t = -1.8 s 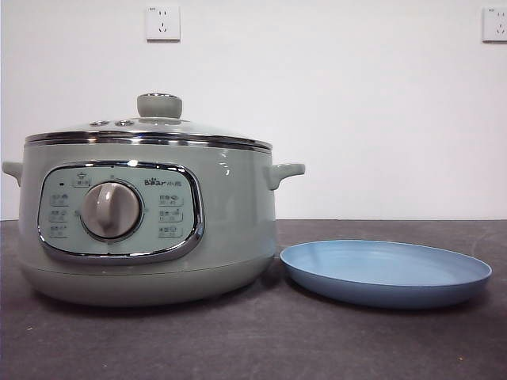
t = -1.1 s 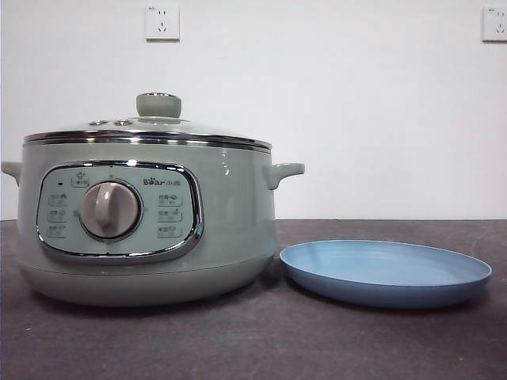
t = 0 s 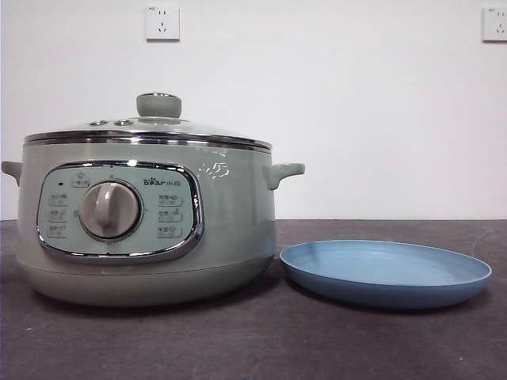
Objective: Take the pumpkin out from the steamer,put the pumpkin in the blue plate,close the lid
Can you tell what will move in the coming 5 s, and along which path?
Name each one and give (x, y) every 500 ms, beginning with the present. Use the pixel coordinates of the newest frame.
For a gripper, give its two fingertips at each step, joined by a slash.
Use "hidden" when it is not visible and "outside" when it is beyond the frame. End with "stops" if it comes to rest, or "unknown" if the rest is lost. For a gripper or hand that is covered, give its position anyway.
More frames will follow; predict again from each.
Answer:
glass lid with knob: (148, 127) (148, 127) (148, 127) (148, 127) (148, 127) (148, 127) (147, 125) (117, 58) (91, 1) hidden hidden
left gripper: outside outside outside (82, 15)/(116, 4) (141, 87)/(185, 69) (142, 119)/(188, 109) (144, 117)/(181, 111) outside outside outside outside
right gripper: outside outside outside (436, 0)/(464, 21) (436, 0)/(465, 31) (438, 0)/(467, 34) (438, 0)/(467, 34) (356, 0)/(395, 23) (258, 4)/(311, 26) (158, 59)/(227, 97) (123, 194)/(188, 198)

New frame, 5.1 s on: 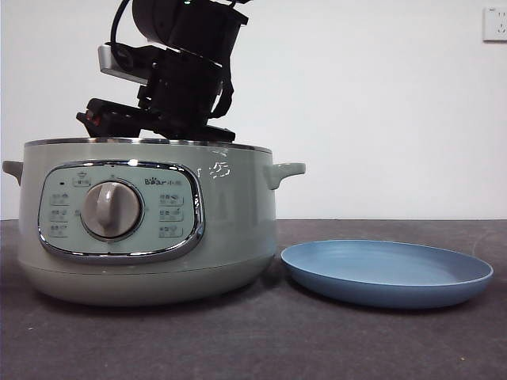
glass lid with knob: hidden hidden hidden hidden hidden hidden (124, 77) (143, 115) (150, 127) stops
orange pumpkin: hidden (216, 44) (489, 9) (434, 146) (394, 249) stops
left gripper: outside outside outside outside outside outside (121, 49)/(158, 51) (141, 99)/(176, 97) (146, 116)/(184, 113) (130, 96)/(176, 88) outside
right gripper: (127, 202)/(190, 204) (182, 37)/(249, 45) (453, 5)/(505, 5) (397, 143)/(458, 138) (356, 248)/(424, 240) (344, 168)/(424, 173) outside outside outside outside outside

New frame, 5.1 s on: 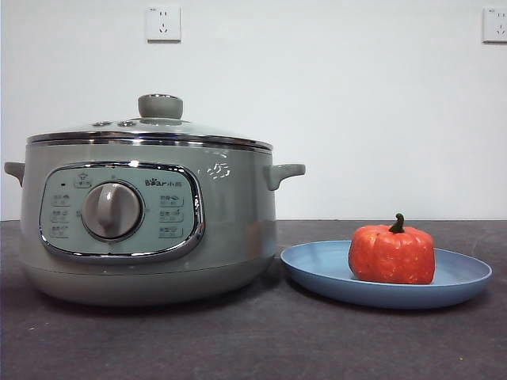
right gripper: outside (458, 0)/(483, 5) (471, 0)/(495, 12) (475, 0)/(500, 15) (475, 0)/(500, 16) (475, 0)/(501, 18) (475, 0)/(501, 19) (475, 0)/(501, 20) outside outside outside

